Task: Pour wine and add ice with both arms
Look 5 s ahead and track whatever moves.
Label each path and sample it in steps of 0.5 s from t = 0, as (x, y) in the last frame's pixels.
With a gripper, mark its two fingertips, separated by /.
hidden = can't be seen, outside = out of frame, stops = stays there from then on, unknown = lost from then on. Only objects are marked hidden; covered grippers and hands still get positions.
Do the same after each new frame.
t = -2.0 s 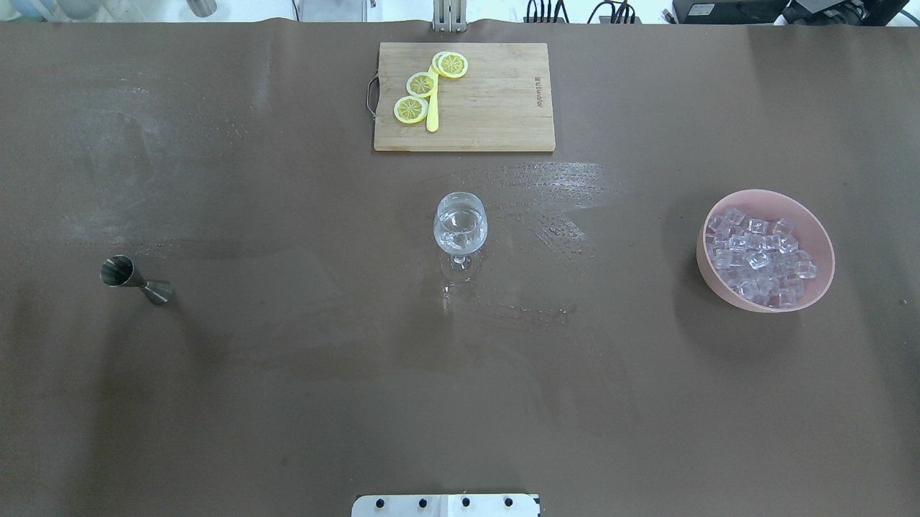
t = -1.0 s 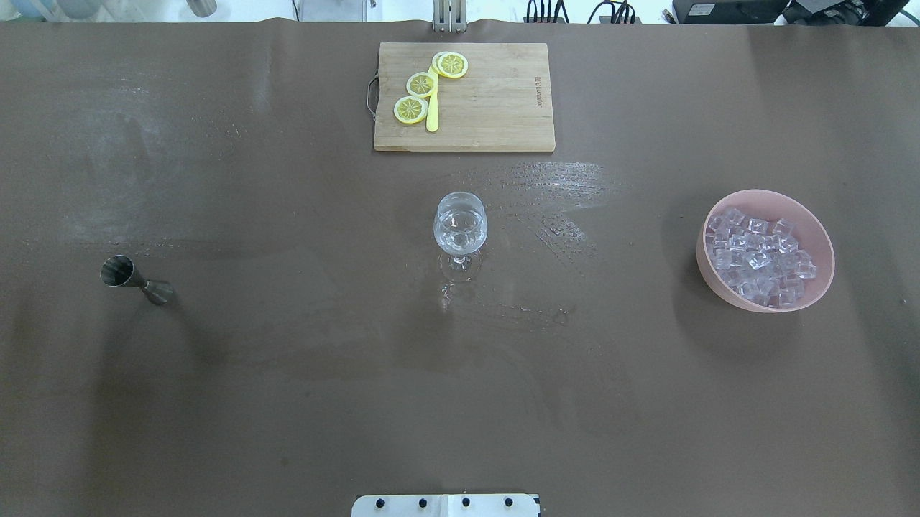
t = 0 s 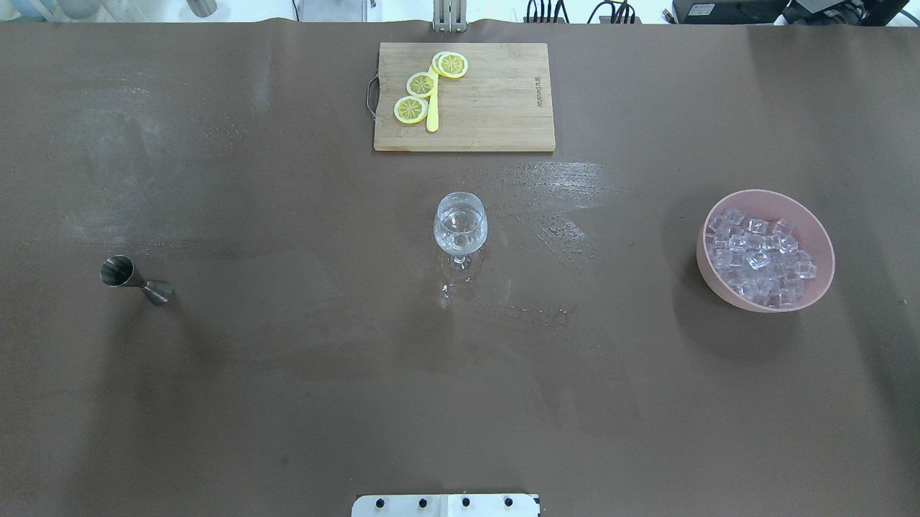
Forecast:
steel jigger: (137, 280) (137, 280) (137, 280) (137, 280) (137, 280) (137, 280) (137, 280) (137, 280) (137, 280) (139, 284) (157, 282)
robot's left gripper: outside outside (27, 210)/(51, 248) (53, 240)/(73, 281) (79, 251)/(102, 293) (103, 250)/(128, 290) (120, 251)/(144, 291) (133, 266)/(154, 304) (152, 273)/(166, 299) (158, 279)/(166, 293) (177, 280)/(182, 289)

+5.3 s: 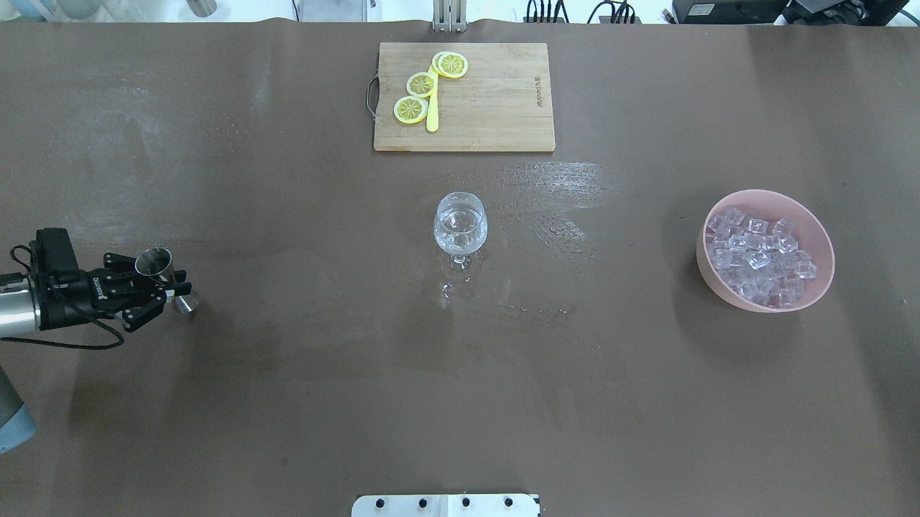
steel jigger: (167, 280) (235, 232) (303, 186) (343, 162) (374, 159) (411, 164) (437, 165) (436, 160) stops
robot's left gripper: (198, 275)/(202, 285) (257, 234)/(261, 243) (324, 185)/(330, 195) (360, 163)/(366, 174) (391, 163)/(397, 175) (430, 160)/(435, 174) (445, 150)/(448, 165) (448, 138)/(449, 153) (442, 130)/(442, 144) (443, 135)/(441, 148) (449, 138)/(446, 150)

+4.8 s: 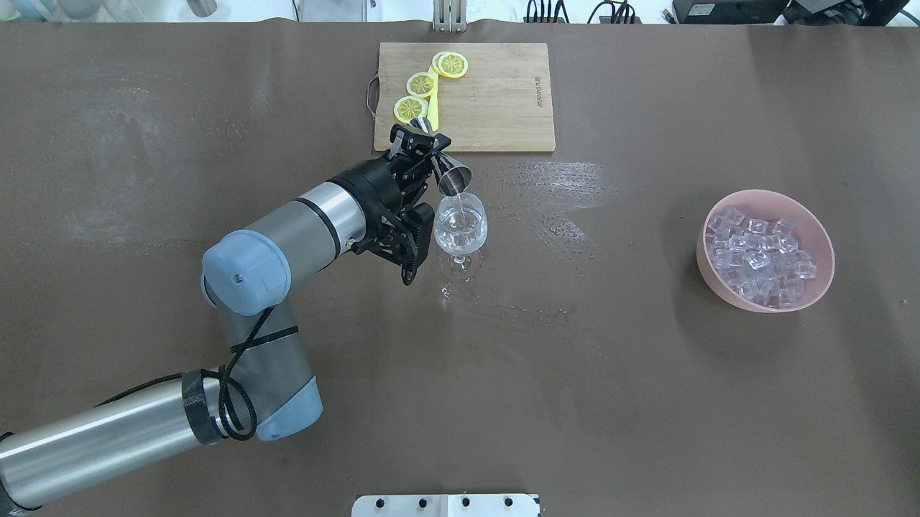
steel jigger: (441, 158) (440, 149) (433, 133) (376, 127) (319, 120) (251, 120) (134, 151) (100, 181) (92, 192) (94, 201) (95, 201)
robot's left gripper: (448, 140)/(446, 152) (450, 128)/(446, 140) (445, 117)/(439, 128) (449, 123)/(445, 135) (381, 108)/(385, 122) (257, 108)/(269, 118) (147, 150)/(159, 155) (114, 182)/(124, 185) (105, 189)/(115, 192) (92, 191)/(116, 199) (24, 213)/(70, 230)
robot's right gripper: outside outside outside outside outside outside (868, 220)/(918, 206) (806, 209)/(855, 194) (791, 212)/(840, 197) (787, 212)/(836, 198) (783, 209)/(831, 195)

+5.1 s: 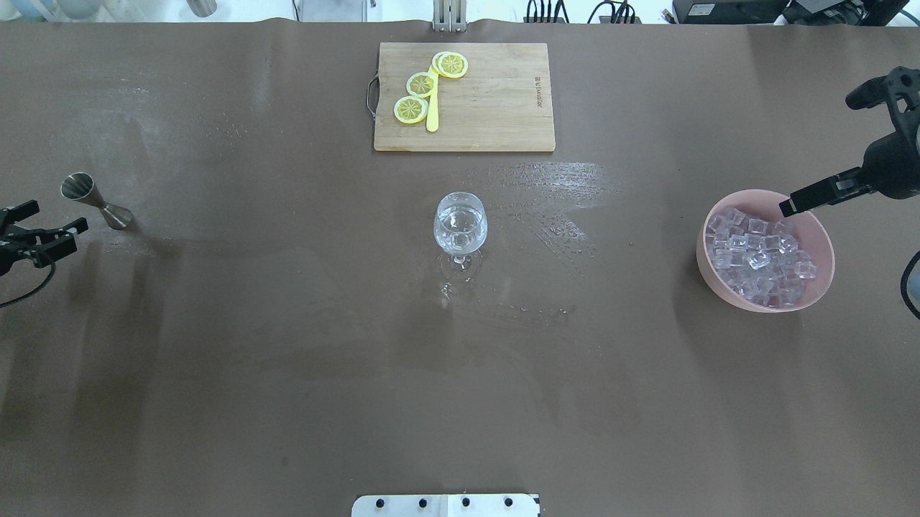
clear ice cube: (758, 261) (758, 261) (758, 261) (758, 261) (758, 261) (758, 261) (758, 261) (756, 264) (754, 257) (683, 226) (551, 203)
robot's left gripper: (13, 218)/(59, 236) outside/(39, 233) outside/(33, 147) outside/(41, 104) outside/(44, 101) outside/(29, 104) outside/(23, 108) stops
robot's right gripper: (782, 209)/(830, 195) (770, 202)/(819, 191) (730, 203)/(781, 193) (735, 237)/(785, 226) (742, 262)/(783, 252) (736, 272)/(773, 259) (743, 269)/(778, 256) (748, 267)/(768, 260) (754, 256)/(767, 251) (679, 210)/(694, 208) (540, 204)/(558, 206)

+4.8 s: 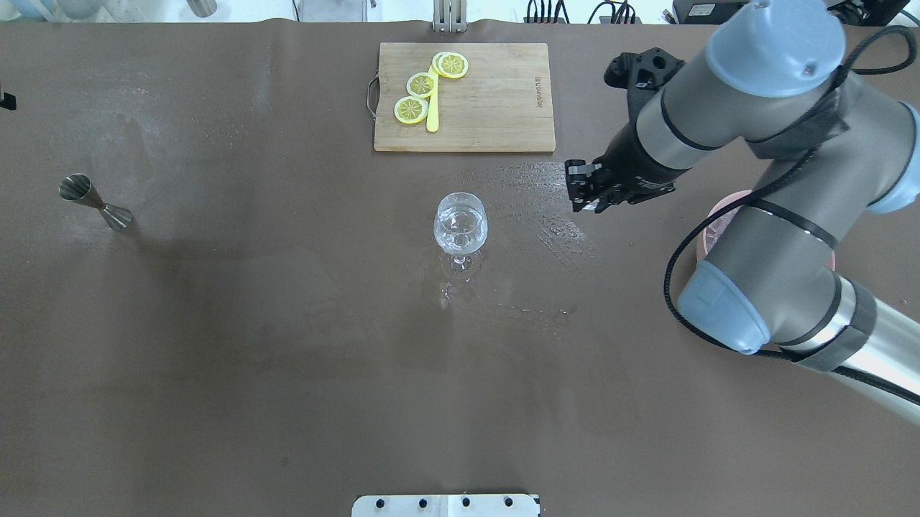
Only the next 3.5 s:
clear ice cube: (589, 204) (506, 198) (473, 206) (459, 221) (459, 227) stops
robot's left gripper: outside/(15, 105) outside/(20, 104) outside/(21, 103) outside/(18, 105) outside/(18, 105) outside/(16, 106) outside/(5, 109) outside
robot's right gripper: (578, 205)/(595, 206) (490, 196)/(508, 200) (467, 195)/(486, 199) (446, 194)/(496, 203) (533, 170)/(596, 178) (715, 154)/(774, 145) (876, 133)/outside outside

